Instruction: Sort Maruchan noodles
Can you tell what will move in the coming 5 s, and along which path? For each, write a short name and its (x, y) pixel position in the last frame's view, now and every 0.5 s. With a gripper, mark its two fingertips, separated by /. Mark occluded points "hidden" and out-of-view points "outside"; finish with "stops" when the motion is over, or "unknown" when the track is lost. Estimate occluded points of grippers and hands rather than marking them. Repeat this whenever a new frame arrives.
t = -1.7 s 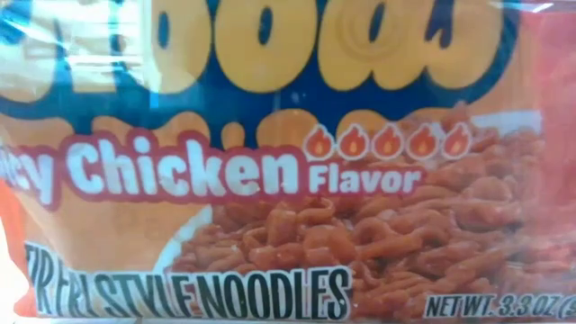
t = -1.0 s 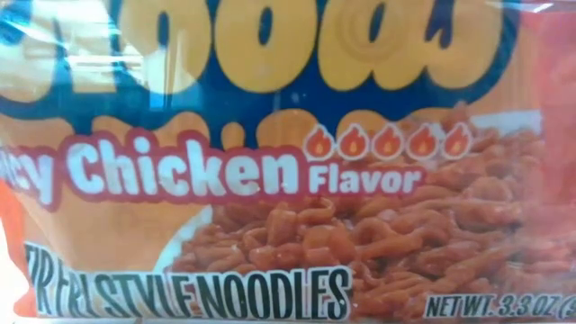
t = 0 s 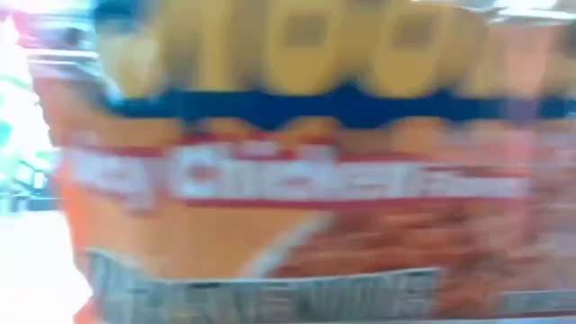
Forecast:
clear plastic bin: (311, 144) (318, 144) (338, 144) (338, 144) (337, 144) (337, 144) (420, 148) (441, 148) (434, 148) (405, 144) (405, 144)
orange spicy chicken noodle packet: (347, 99) (384, 99) (417, 99) (419, 99) (419, 99) (419, 99) (523, 139) (539, 145) (469, 122) (417, 124) (417, 124)
black robot gripper: outside outside outside outside outside outside (328, 36)/(347, 31) (314, 68)/(340, 58) (279, 126)/(328, 112) outside outside

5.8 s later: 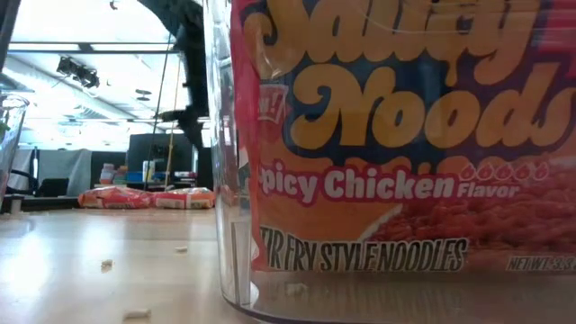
orange noodle packet: (184, 198) (184, 198) (184, 198) (190, 190) (209, 188) (227, 201) (227, 201) (227, 201) (227, 201) hidden hidden
black robot gripper: (203, 160)/(250, 153) (189, 187)/(238, 185) (188, 190)/(228, 190) (193, 190)/(220, 190) (199, 179)/(232, 173) (204, 159)/(254, 143) (204, 165)/(245, 143) (200, 181)/(231, 161) (195, 197)/(217, 180) (209, 202)/(227, 187) (228, 203)/(242, 192)

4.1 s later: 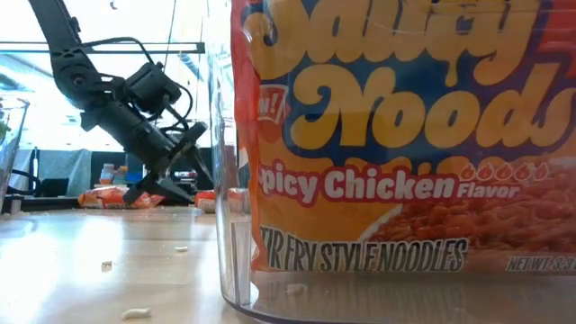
black robot gripper: (194, 201)/(214, 184) (213, 202)/(230, 188) (232, 203)/(245, 193) outside outside outside outside outside outside outside (166, 81)/(182, 78)

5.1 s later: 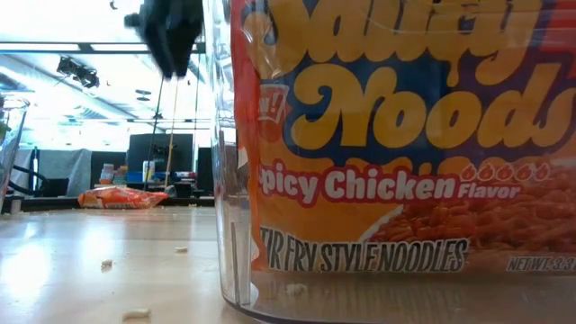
orange noodle packet: (121, 197) (121, 197) (124, 196) (143, 189) (162, 182) hidden hidden hidden hidden hidden hidden
black robot gripper: (166, 81)/(182, 78) (145, 136)/(165, 137) (131, 179)/(153, 182) (144, 174)/(162, 174) (157, 169)/(171, 167) (194, 150)/(206, 146) (248, 121)/(258, 117) outside outside outside outside

